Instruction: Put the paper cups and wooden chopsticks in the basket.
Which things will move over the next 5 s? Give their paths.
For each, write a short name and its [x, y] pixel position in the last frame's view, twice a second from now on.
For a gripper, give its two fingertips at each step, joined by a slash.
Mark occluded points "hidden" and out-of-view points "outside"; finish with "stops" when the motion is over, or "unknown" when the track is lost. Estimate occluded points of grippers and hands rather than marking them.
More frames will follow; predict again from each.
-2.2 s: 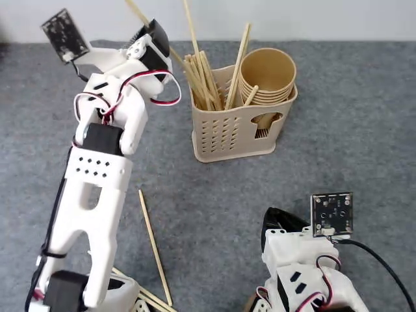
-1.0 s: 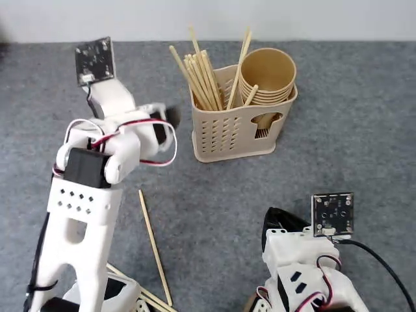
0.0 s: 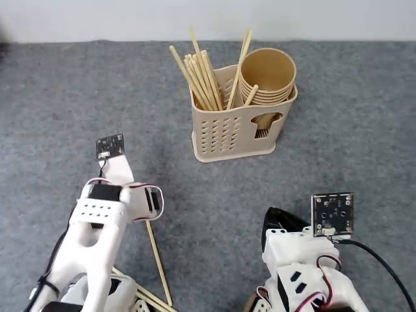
wooden chopstick: [155, 248] [155, 248] [151, 249] [150, 227] [150, 199] [149, 171] [171, 94] [175, 48] [184, 54] [198, 77] [202, 82]
left gripper: [153, 201]/[136, 205] [150, 209]/[136, 211] [143, 211]/[136, 212] [139, 187]/[134, 189] [137, 157]/[132, 159] [135, 127]/[129, 129] [146, 52]/[140, 56] [147, 7]/[140, 12] [165, 10]/[158, 14] [191, 22]/[163, 31] [158, 42]/[129, 53]

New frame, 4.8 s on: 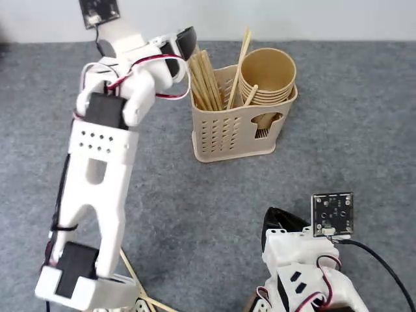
wooden chopstick: [148, 299] [148, 299] [148, 299] [148, 299] [148, 299] [148, 299] [148, 299] [148, 299] [147, 299] [150, 296] [156, 293]
left gripper: [192, 27]/[159, 38] [107, 66]/[84, 75] [20, 117]/[5, 123] [12, 138]/[3, 145] [5, 160]/[1, 167] outside outside outside outside outside outside
right gripper: [268, 209]/[272, 209] [267, 210]/[272, 209] [240, 213]/[244, 210] [211, 251]/[214, 244] [181, 288]/[184, 278] [158, 311]/[160, 295] [151, 311]/[149, 290] [150, 311]/[147, 290] [149, 310]/[150, 288] [152, 306]/[157, 290] [156, 300]/[160, 294]

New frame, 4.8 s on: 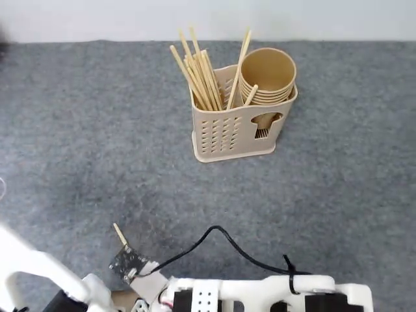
wooden chopstick: [144, 276] [144, 276] [144, 276] [151, 271] [170, 259] [186, 236] [197, 193] [217, 135] [244, 80] [246, 51] [234, 48]
wooden chopstick: [156, 292] [155, 293] [156, 292] [164, 286] [182, 271] [195, 249] [203, 207] [220, 151] [244, 95] [247, 58] [235, 51]
left gripper: outside outside outside outside outside outside [39, 172]/[31, 175] [93, 191]/[86, 193] [112, 192]/[107, 193] [120, 199]/[115, 200] [123, 201]/[118, 202]
right gripper: [157, 301]/[161, 294] [155, 298]/[159, 294] [157, 298]/[161, 294] [165, 290]/[168, 286] [181, 272]/[185, 268] [192, 251]/[198, 246] [200, 215]/[209, 209] [216, 163]/[225, 160] [233, 106]/[245, 106] [237, 58]/[251, 59] [228, 46]/[240, 46]

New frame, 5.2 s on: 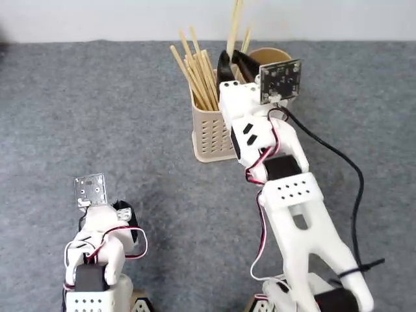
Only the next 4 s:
wooden chopstick: [229, 53] [218, 66] [209, 77] stops
wooden chopstick: [231, 55] [235, 62] [239, 68] stops
right gripper: [224, 51]/[235, 51] [221, 77]/[243, 72] [221, 106]/[249, 99] [239, 151]/[251, 148] [260, 183]/[266, 181] [269, 203]/[273, 201] [267, 213]/[272, 211] stops

